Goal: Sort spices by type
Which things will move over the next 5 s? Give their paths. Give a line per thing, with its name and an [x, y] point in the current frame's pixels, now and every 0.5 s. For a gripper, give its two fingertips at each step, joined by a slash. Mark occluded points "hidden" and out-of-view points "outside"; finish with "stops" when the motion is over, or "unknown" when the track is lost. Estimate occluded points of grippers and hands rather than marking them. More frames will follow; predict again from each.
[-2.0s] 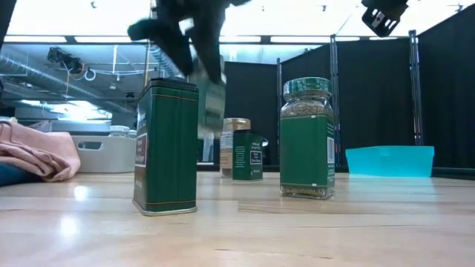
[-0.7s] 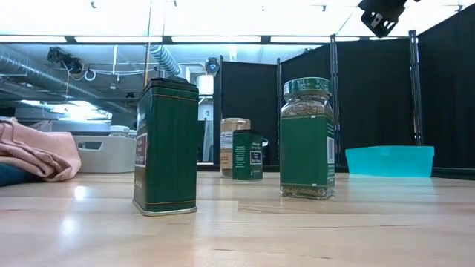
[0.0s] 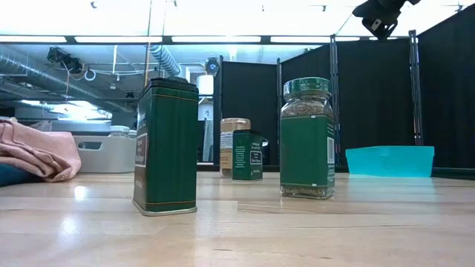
robot's left gripper: outside outside outside outside outside outside [176, 4]/outside [281, 19]/outside [314, 42]/[328, 16] [327, 68]/[340, 46] [322, 97]/[336, 79]
robot's right gripper: outside/[355, 10] outside/[355, 11] outside/[353, 13] outside/[351, 14] outside/[351, 14] outside/[351, 12] outside/[358, 4] outside outside/[366, 3] stops

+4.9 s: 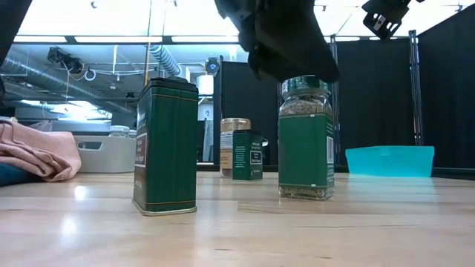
glass herb jar with green lid: [306, 139] [304, 139] [304, 138] [222, 52] [85, 0] hidden hidden hidden hidden hidden hidden
robot's left gripper: [321, 93]/[335, 75] [312, 106]/[323, 97] [309, 103]/[321, 94] [255, 39]/[268, 19] outside outside outside outside outside outside outside
robot's right gripper: outside/[366, 4] outside/[366, 4] outside/[364, 7] outside/[365, 10] outside/[365, 10] outside/[356, 15] [359, 3]/[352, 21] [353, 9]/[349, 26] [350, 13]/[347, 28] stops

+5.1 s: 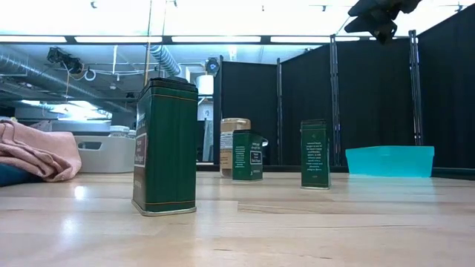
green black pepper tin: [315, 154] [315, 154] [315, 154] [315, 154] [315, 154] [326, 154] [324, 154] [321, 121] [416, 50] [469, 19] hidden
robot's left gripper: outside outside outside outside outside outside outside outside outside outside [174, 4]/outside
robot's right gripper: [350, 13]/[347, 28] [351, 12]/[347, 27] [354, 14]/[345, 26] [355, 55]/[326, 65] [337, 97]/[303, 92] [354, 146]/[309, 136] [336, 148]/[318, 144] [332, 117]/[317, 116] [412, 32]/[398, 43] outside outside

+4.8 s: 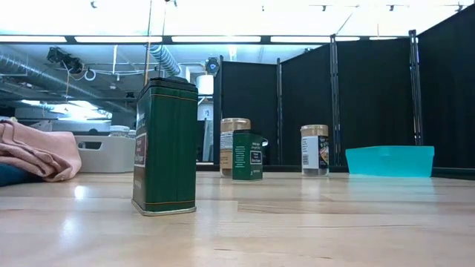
green black pepper tin: [166, 147] [166, 147] [166, 147] [166, 147] [166, 147] [166, 147] [166, 147] [166, 147] [166, 147] [172, 146] [199, 143]
robot's left gripper: [171, 2]/outside [176, 7]/outside [177, 7]/outside [176, 7]/outside [176, 7]/outside [176, 7]/outside [172, 11]/[197, 2] outside [192, 43]/[116, 15] [215, 95]/[149, 89] [209, 126]/[162, 123]

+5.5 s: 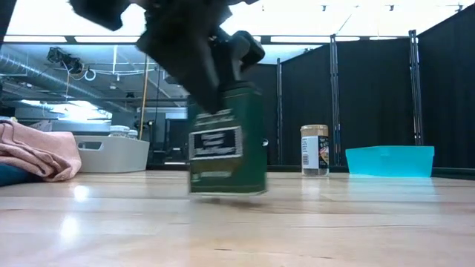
green black pepper tin: [227, 140] [268, 118] [308, 96] [349, 74] [351, 72] [353, 70] [354, 69] [356, 69] [357, 70] [384, 67] [438, 45]
robot's left gripper: [238, 113]/[220, 109] [294, 101]/[293, 96] [327, 73]/[334, 63] [334, 62]/[342, 51] [336, 58]/[344, 47] [338, 55]/[346, 43] [339, 53]/[347, 42] [339, 54]/[349, 39] [337, 55]/[355, 30] [337, 57]/[354, 29] [331, 66]/[348, 40]
robot's right gripper: outside outside outside/[385, 21] outside/[355, 23] [358, 25]/[345, 42] [351, 33]/[341, 48] [349, 38]/[343, 46] [350, 39]/[344, 46] [350, 39]/[344, 47] [368, 45]/[364, 50] [434, 9]/[429, 20]

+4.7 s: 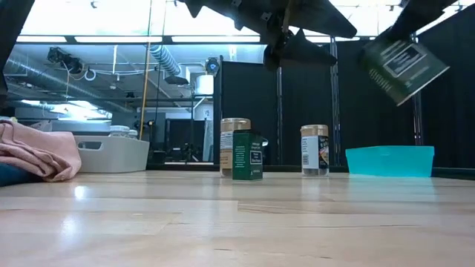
green black pepper tin: [402, 65] [462, 31] [449, 193] [429, 193] [409, 193] [393, 193] stops
robot's left gripper: [336, 59]/[353, 31] [331, 67]/[347, 41] [328, 69]/[347, 44] [274, 88]/[283, 60] [234, 59]/[200, 39] [305, 37]/[277, 38] [330, 65]/[302, 71] [239, 1]/outside outside outside outside
robot's right gripper: [393, 36]/[388, 42] outside/[472, 8] outside outside outside outside outside outside/[365, 23] [381, 45]/[326, 55] [394, 114]/[314, 105] [437, 126]/[332, 108]

